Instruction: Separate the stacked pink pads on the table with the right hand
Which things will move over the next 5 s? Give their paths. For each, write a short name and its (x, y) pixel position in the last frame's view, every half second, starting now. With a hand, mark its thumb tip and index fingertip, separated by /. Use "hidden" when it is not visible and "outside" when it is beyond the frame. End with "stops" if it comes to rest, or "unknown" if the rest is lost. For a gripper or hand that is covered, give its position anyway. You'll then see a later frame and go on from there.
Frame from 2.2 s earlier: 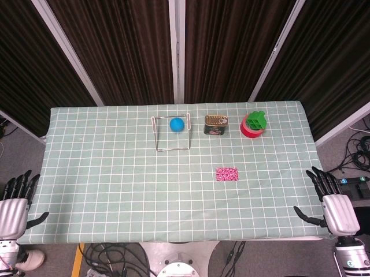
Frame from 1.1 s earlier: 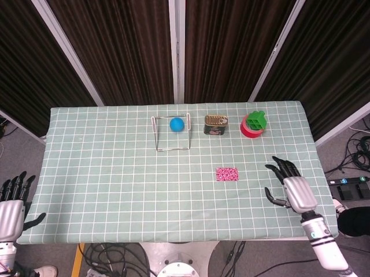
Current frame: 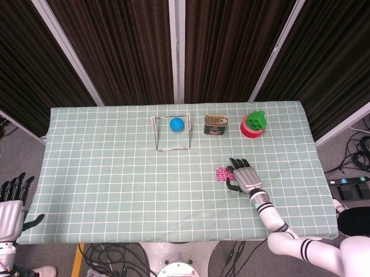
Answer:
pink patterned pad: (227, 174) (227, 179) (229, 190) (230, 196) stops
pink patterned pad: (227, 174) (227, 176) (227, 178) (227, 178) (227, 178) (231, 179) (234, 179) (235, 179) (242, 179) (251, 179) (253, 179)
right robot hand: (228, 179)/(227, 168) (228, 184)/(227, 172) (230, 194)/(228, 183) (231, 197)/(228, 186) (225, 189)/(223, 178) (231, 188)/(230, 177) (238, 187)/(237, 177) (233, 188)/(231, 177) (234, 189)/(232, 179) (240, 187)/(239, 175) (236, 184)/(234, 170)

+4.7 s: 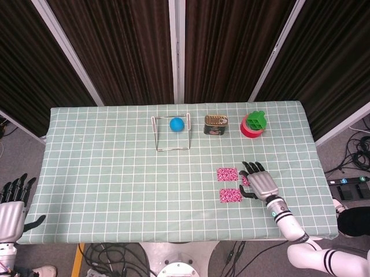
pink patterned pad: (227, 174) (227, 174) (227, 174) (227, 174) (227, 175) (231, 174) (234, 190) (231, 195) stops
right robot hand: (240, 185)/(239, 173) (233, 184)/(231, 168) (230, 183)/(228, 166) (229, 182)/(229, 166) (229, 182)/(229, 167) (234, 181)/(233, 165) (236, 198)/(234, 182) (234, 203)/(232, 186) (233, 203)/(232, 187) (235, 201)/(234, 184) (247, 192)/(247, 175)

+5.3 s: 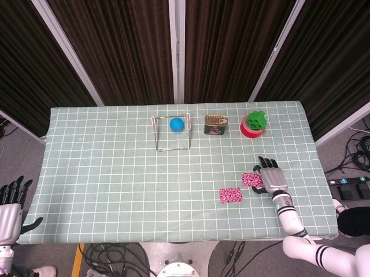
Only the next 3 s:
pink patterned pad: (253, 179) (253, 179) (249, 182) (235, 187) (229, 195) stops
right robot hand: (253, 188)/(254, 170) (253, 188)/(254, 172) (249, 190)/(250, 174) (237, 195)/(236, 179) (232, 202)/(230, 187) (232, 203)/(230, 187) (235, 200)/(233, 181)

